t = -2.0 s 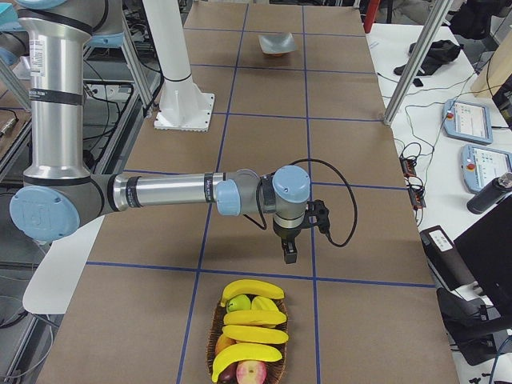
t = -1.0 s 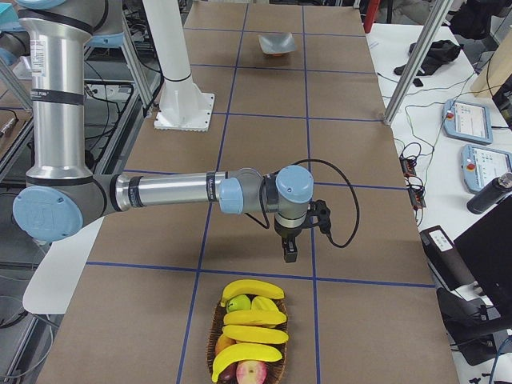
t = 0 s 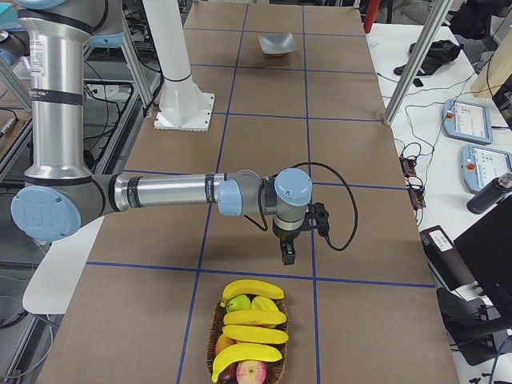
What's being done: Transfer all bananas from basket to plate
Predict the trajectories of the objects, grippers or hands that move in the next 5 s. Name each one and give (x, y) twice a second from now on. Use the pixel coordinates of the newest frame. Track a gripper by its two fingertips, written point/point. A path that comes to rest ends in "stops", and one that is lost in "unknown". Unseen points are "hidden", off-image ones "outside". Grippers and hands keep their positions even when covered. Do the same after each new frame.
robot's right gripper: (281, 232)/(286, 259) (280, 231)/(285, 258) (279, 238)/(281, 265) (271, 248)/(270, 273) (265, 262)/(264, 286) (264, 267)/(261, 290) (260, 269)/(258, 291) (254, 270)/(251, 292) (249, 273)/(246, 295) (247, 276)/(244, 296) (246, 281)/(244, 293)

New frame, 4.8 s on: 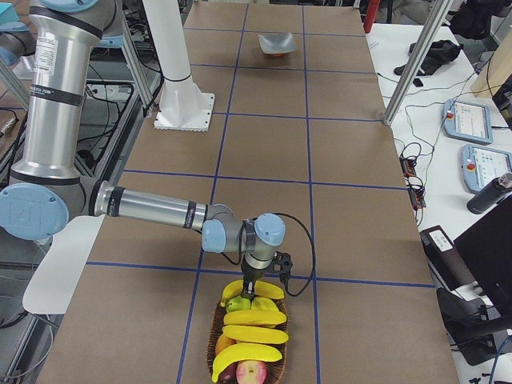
yellow banana: (251, 290) (254, 288) (260, 278) (268, 264) (284, 229) (301, 185) (292, 140) (283, 94) (280, 79) (279, 70) (279, 65)
robot's left gripper: outside outside outside outside outside outside outside (309, 11)/(309, 11) (312, 19)/(309, 18) (308, 38)/(308, 35) (298, 43)/(303, 37)
robot's right gripper: (246, 278)/(244, 295) (247, 280)/(246, 292) (252, 274)/(252, 286) (258, 261)/(258, 273) (278, 224)/(279, 236) (294, 176)/(295, 187) (288, 124)/(289, 133) (276, 87)/(277, 95) (274, 69)/(274, 78) (274, 61)/(274, 70) (274, 54)/(274, 64)

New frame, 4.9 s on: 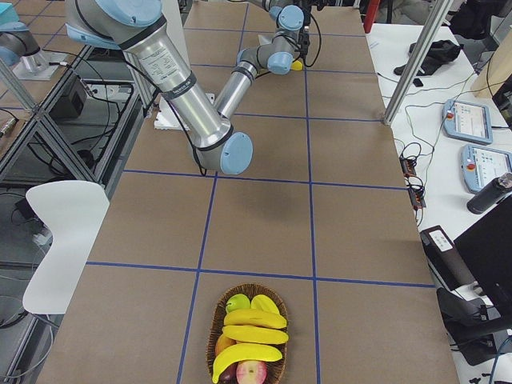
yellow banana: (279, 66) (276, 60) (272, 56) (267, 53) (265, 51) (264, 50) (264, 50) (264, 50) (263, 49) (264, 46) (265, 43)
robot's left gripper: (299, 43)/(304, 37) (289, 46)/(294, 38) (280, 51)/(283, 41) (274, 53)/(278, 44) (272, 53)/(277, 44) (270, 53)/(276, 46) (269, 54)/(274, 46) (269, 53)/(272, 48) (268, 52)/(271, 47) (268, 51)/(270, 46) (268, 48)/(271, 43)
robot's right gripper: (275, 55)/(274, 65) (272, 48)/(271, 58) (263, 45)/(262, 55) (260, 44)/(260, 54) (259, 42)/(260, 53) (260, 42)/(260, 52) (260, 41)/(260, 52) (260, 41)/(260, 51) (259, 40)/(260, 51) (261, 34)/(263, 56) (268, 45)/(269, 68)

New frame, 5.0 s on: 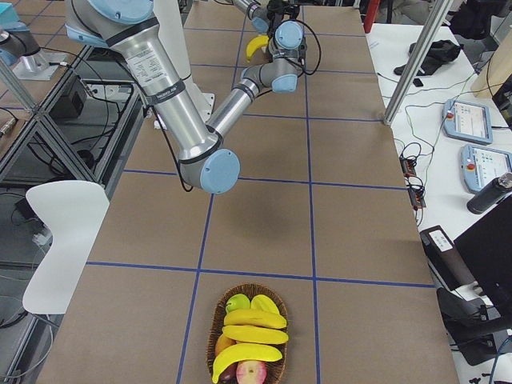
yellow banana: (266, 43) (279, 28) (279, 24) (278, 21) (278, 22) (280, 27) (278, 33) (277, 37) (277, 40) (277, 43) (276, 44)
robot's left gripper: (269, 46)/(271, 42) (279, 32)/(282, 29) (283, 21)/(286, 19) (279, 22)/(282, 20) (277, 24)/(280, 23) (280, 30)/(283, 29) (279, 34)/(281, 33) (277, 39)/(278, 38) (276, 38)/(280, 36) (279, 34)/(283, 32) (290, 24)/(293, 21)
robot's right gripper: (269, 47)/(270, 70) (282, 66)/(280, 88) (293, 84)/(288, 107) (297, 90)/(291, 112) (298, 93)/(292, 115) (300, 94)/(294, 116) (301, 94)/(295, 116) (302, 94)/(296, 116) (302, 93)/(296, 115) (302, 94)/(295, 115) (308, 101)/(302, 123)

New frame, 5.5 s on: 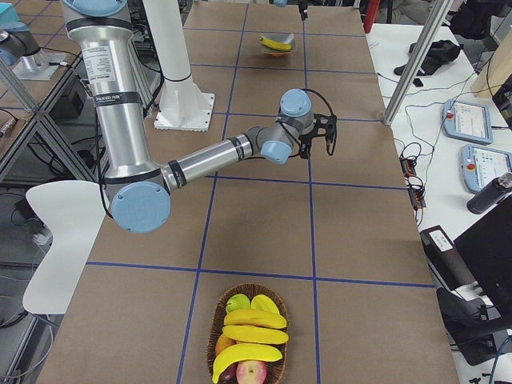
robot's left gripper: (301, 20)/(303, 18) (308, 18)/(308, 19) (310, 13)/(309, 17) (309, 7)/(308, 12) (304, 3)/(303, 8) (300, 1)/(299, 6) (299, 1)/(298, 6) stops
robot's right gripper: (312, 131)/(308, 153) (317, 168)/(316, 192) (319, 208)/(321, 232) (316, 235)/(319, 262) (309, 254)/(312, 283) (289, 272)/(289, 300) (277, 277)/(279, 305) (277, 288)/(280, 316) (273, 291)/(276, 317) (267, 296)/(270, 322) (266, 300)/(268, 325)

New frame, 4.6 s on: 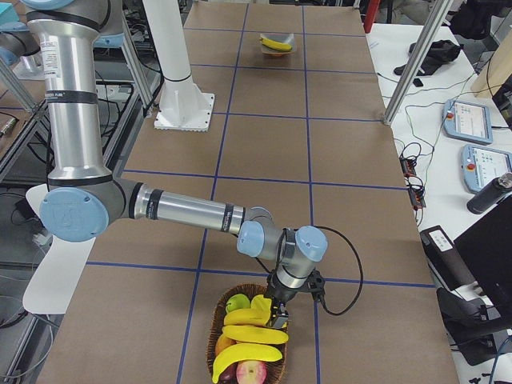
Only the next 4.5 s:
yellow banana: (254, 318) (254, 317) (253, 317) (254, 316) (256, 316) (263, 304) (280, 274) (297, 243) (309, 207) (314, 163)
robot's left gripper: (296, 0)/(295, 5) (296, 0)/(295, 5) outside/(295, 5) outside/(295, 4) outside/(295, 4) outside/(295, 3) outside/(295, 3) outside/(295, 4) (297, 0)/(299, 4) (300, 8)/(304, 11)
robot's right gripper: (266, 297)/(269, 323) (266, 301)/(269, 325) (267, 307)/(269, 323) (267, 307)/(269, 324) (267, 310)/(269, 323) (275, 305)/(278, 317) (292, 290)/(295, 302) (314, 250)/(316, 262) (327, 202)/(326, 212) (327, 163)/(323, 172)

